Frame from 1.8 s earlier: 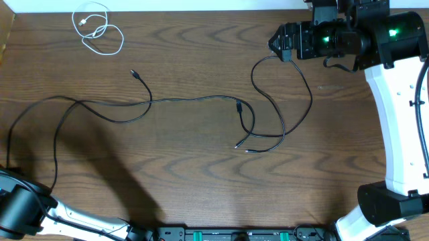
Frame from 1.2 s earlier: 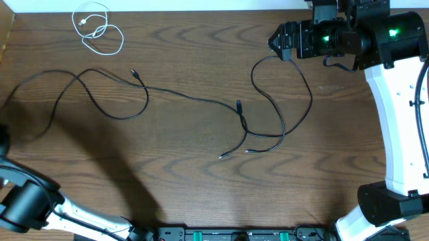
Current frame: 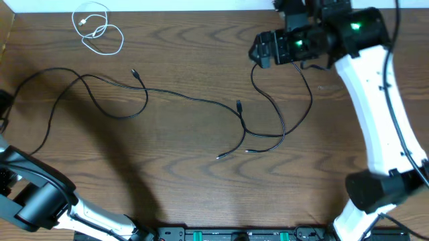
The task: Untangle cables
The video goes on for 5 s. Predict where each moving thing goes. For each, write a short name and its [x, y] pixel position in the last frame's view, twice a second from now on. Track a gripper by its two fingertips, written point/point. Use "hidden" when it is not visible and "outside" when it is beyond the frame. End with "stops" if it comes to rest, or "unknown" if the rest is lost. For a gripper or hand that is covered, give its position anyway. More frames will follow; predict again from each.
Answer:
long black cable: [102, 108] [102, 108] [102, 108] [100, 107] [99, 106] [98, 105] stops
robot's left gripper: outside/[8, 90] [64, 92]/[73, 74] [59, 103]/[75, 79] [58, 104]/[74, 80] [57, 105]/[74, 80] [57, 105]/[74, 80] [57, 105]/[74, 80] [57, 105]/[74, 80] [67, 98]/[82, 74] [92, 76]/[108, 58] [101, 81]/[113, 62]
robot's right gripper: [248, 56]/[281, 51] [224, 107]/[244, 97] [231, 139]/[243, 122] [237, 151]/[241, 135] [230, 149]/[232, 132] [227, 149]/[229, 137] [212, 132]/[212, 132] [162, 93]/[162, 93] [167, 89]/[190, 68] [207, 69]/[234, 63] [197, 78]/[222, 70]

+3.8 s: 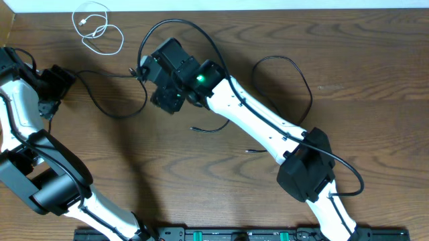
robot's left gripper: [59, 104]/[75, 80] [84, 79]/[100, 61] [100, 82]/[114, 63] [107, 82]/[113, 71] [105, 77]/[110, 67] [111, 83]/[111, 82] [102, 96]/[109, 86] [97, 111]/[114, 89] [138, 95]/[164, 80] [202, 112]/[230, 114] [227, 123]/[250, 133]
robot's right gripper: [156, 103]/[170, 81] [206, 65]/[233, 57] [200, 75]/[226, 68] [197, 79]/[222, 69] [198, 79]/[223, 69] [198, 79]/[223, 69] [201, 84]/[226, 73] [212, 96]/[233, 79] [248, 71]/[277, 70] [275, 72]/[304, 76] [275, 74]/[305, 78]

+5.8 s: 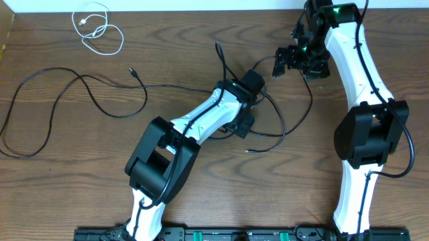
long black cable: [100, 106] [100, 106] [99, 106] [97, 105] [96, 104] [96, 104] [96, 104] [96, 103] [96, 103] [95, 103] [93, 100]
robot's left gripper: [226, 123]/[242, 132] [231, 127]/[241, 133] [229, 133]/[230, 133] [220, 124]/[221, 125] [198, 103]/[198, 104] [209, 98]/[228, 108] [220, 110]/[237, 117] [223, 113]/[234, 117] [228, 118]/[230, 118] [221, 127]/[222, 128] [198, 118]/[199, 119]

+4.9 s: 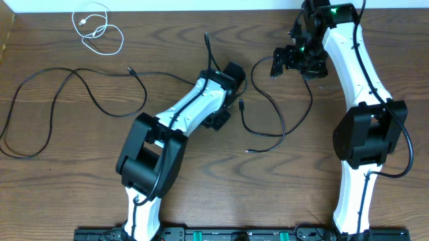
short black cable: [276, 107] [276, 107] [276, 107] [276, 107] [275, 108] [273, 105] [259, 98] [250, 100] [248, 103] [246, 101] [241, 108]
robot's left gripper: [204, 122]/[205, 123] [180, 113]/[181, 114] [183, 96]/[184, 97] [193, 83]/[223, 82] [172, 94]/[201, 85] [172, 94]/[201, 84] [189, 83]/[213, 68] [205, 80]/[215, 51] [222, 83]/[227, 53] [224, 78]/[227, 59] [227, 73]/[228, 59]
robot's right gripper: [273, 74]/[303, 78] [273, 72]/[302, 76] [273, 73]/[302, 76] [268, 81]/[298, 82] [251, 104]/[276, 97] [268, 107]/[268, 107] [251, 78]/[251, 78] [273, 81]/[273, 81] [267, 76]/[267, 76] [258, 78]/[258, 78] [251, 86]/[251, 86]

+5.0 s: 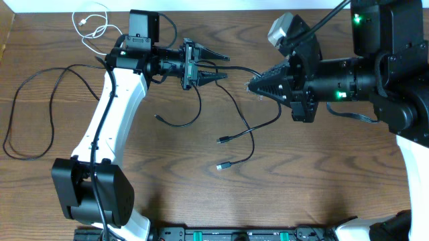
short black cable: [241, 108] [243, 102] [245, 99] [245, 99] [245, 99] [245, 103] [253, 105] [203, 84] [193, 73] [144, 81] [124, 90]
robot's left gripper: [227, 73]/[228, 59] [227, 73]/[228, 60] [221, 70]/[222, 57] [216, 68]/[217, 54] [223, 69]/[224, 59] [223, 65]/[223, 63] [210, 62]/[210, 61] [199, 36]/[199, 35] [172, 19]/[173, 18] [102, 22]/[103, 20] [96, 36]/[96, 35]
robot's right gripper: [251, 86]/[251, 86] [254, 79]/[254, 79] [256, 74]/[256, 74] [256, 73]/[256, 73] [256, 72]/[256, 72] [256, 72]/[256, 72] [289, 64]/[293, 62] [299, 64]/[321, 55] stops

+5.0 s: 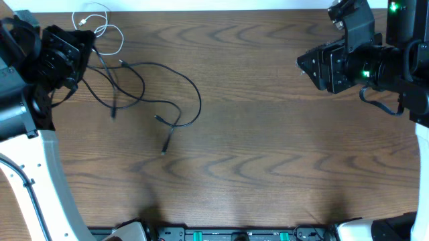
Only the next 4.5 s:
short black cable: [124, 90] [158, 96] [184, 130] [147, 140] [109, 149] [90, 152] [73, 159] [60, 166] [57, 172] [57, 183]
robot's left gripper: [96, 36]/[96, 35] [145, 50]/[145, 50] [171, 98]/[172, 97] [107, 108]/[108, 106] [47, 128]/[48, 127] [33, 140]/[34, 139] outside outside outside outside
robot's right gripper: [299, 61]/[321, 52] [294, 56]/[314, 49] [289, 51]/[308, 44] stops

